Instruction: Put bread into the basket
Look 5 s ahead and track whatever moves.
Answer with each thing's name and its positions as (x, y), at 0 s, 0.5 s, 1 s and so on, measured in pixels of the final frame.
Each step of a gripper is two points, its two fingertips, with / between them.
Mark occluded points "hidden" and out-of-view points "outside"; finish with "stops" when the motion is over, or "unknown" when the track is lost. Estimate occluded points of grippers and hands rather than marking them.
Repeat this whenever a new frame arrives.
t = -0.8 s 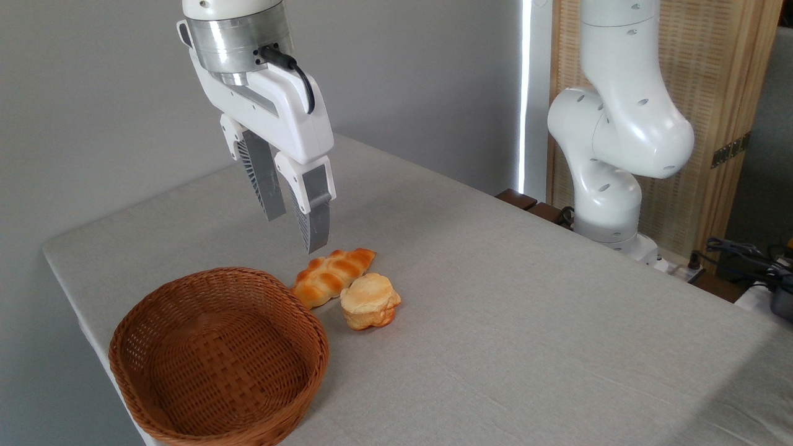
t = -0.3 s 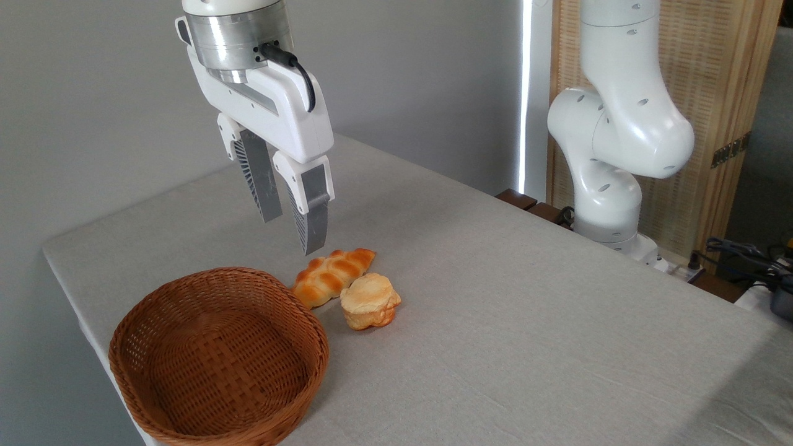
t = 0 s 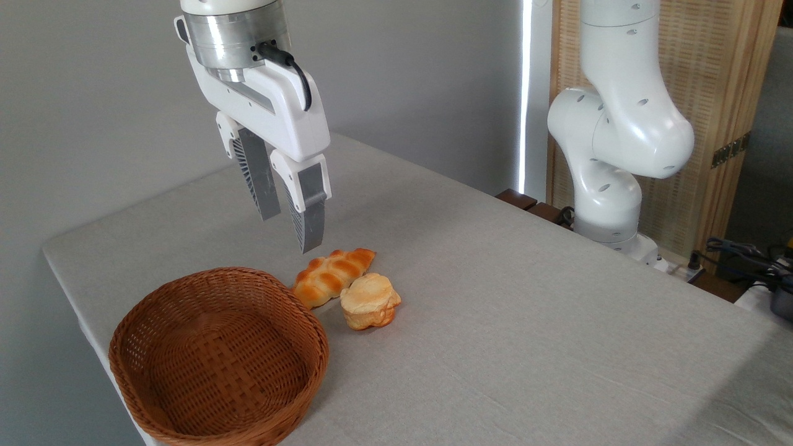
round pale bread bun: (370, 301) (370, 301) (370, 301) (370, 301) (369, 302) (369, 302) (372, 305) (372, 305) (366, 302) (332, 288) (286, 292)
robot gripper with grey fingers: (270, 217)/(311, 250) (266, 219)/(306, 253) (316, 234)/(354, 264) (349, 273)/(384, 304) (354, 284)/(387, 313) (356, 287)/(388, 316) (361, 292)/(383, 310) (361, 293)/(382, 309) (356, 290)/(376, 305) (322, 273)/(343, 290) (278, 274)/(298, 293)

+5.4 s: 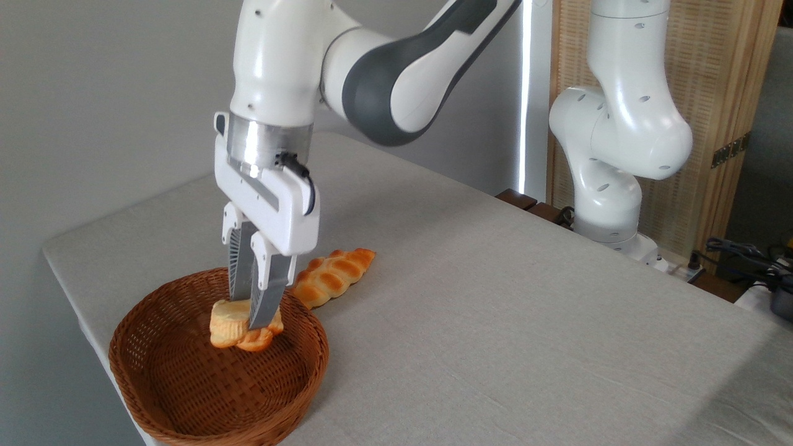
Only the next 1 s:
round pale bread bun: (245, 323) (237, 359) (233, 378)
robot gripper with grey fingers: (240, 305)/(259, 327) (235, 306)/(258, 338) (253, 259)/(285, 293)

